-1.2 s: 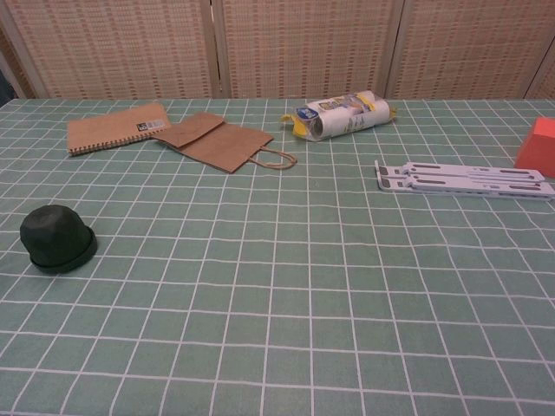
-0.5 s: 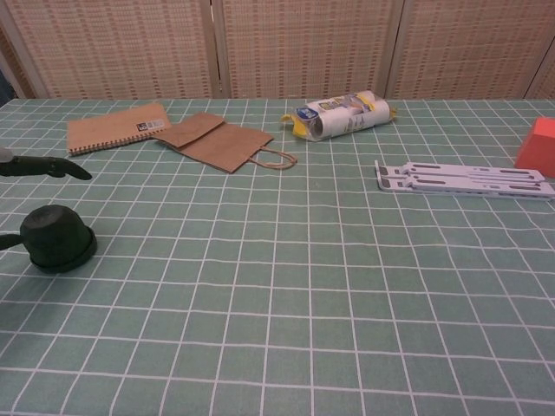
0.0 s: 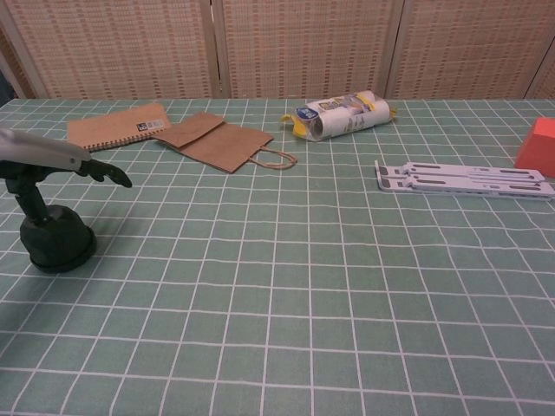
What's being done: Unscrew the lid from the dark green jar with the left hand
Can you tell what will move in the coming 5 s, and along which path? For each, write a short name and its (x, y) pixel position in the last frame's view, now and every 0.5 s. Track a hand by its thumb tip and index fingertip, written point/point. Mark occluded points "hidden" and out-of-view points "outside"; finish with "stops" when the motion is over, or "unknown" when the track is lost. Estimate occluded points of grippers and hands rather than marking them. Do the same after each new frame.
dark green cup-shaped lid: (55, 236) (55, 236) (55, 236) (55, 236) (55, 234) (67, 224) (83, 206) (90, 184) (37, 173) (66, 190) (64, 189)
dark green round base tray: (63, 250) (63, 250) (63, 250) (63, 250) (62, 248) (78, 238) (97, 219) (108, 196) (47, 184) (78, 203) (78, 203)
left robot hand: (44, 223)/(131, 186) (35, 239)/(117, 208) (35, 250)/(97, 215) (37, 254)/(93, 225) (38, 254)/(90, 228) (53, 243)/(103, 215) (68, 223)/(119, 194) (74, 199)/(126, 171) (23, 192)/(72, 161) (53, 209)/(100, 180) (52, 208)/(100, 180)

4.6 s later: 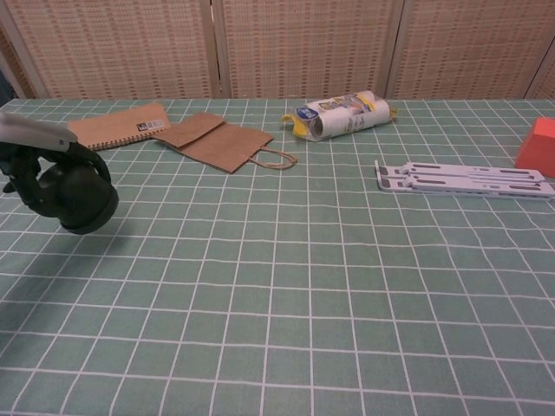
dark green cup-shaped lid: (75, 194) (61, 188) (47, 203) (38, 215) (45, 213) (49, 210) (49, 210) (53, 210) (51, 198) (26, 185) (0, 204)
dark green round base tray: (88, 208) (75, 202) (60, 216) (48, 227) (54, 224) (57, 222) (57, 222) (60, 222) stops
left robot hand: (63, 213)/(110, 185) (49, 206)/(97, 179) (33, 223)/(83, 195) (22, 236)/(74, 204) (30, 232)/(87, 193) (36, 228)/(90, 189) (22, 220)/(76, 179) (25, 216)/(72, 184) (23, 203)/(66, 175) (8, 192)/(36, 161) (0, 208)/(1, 179)

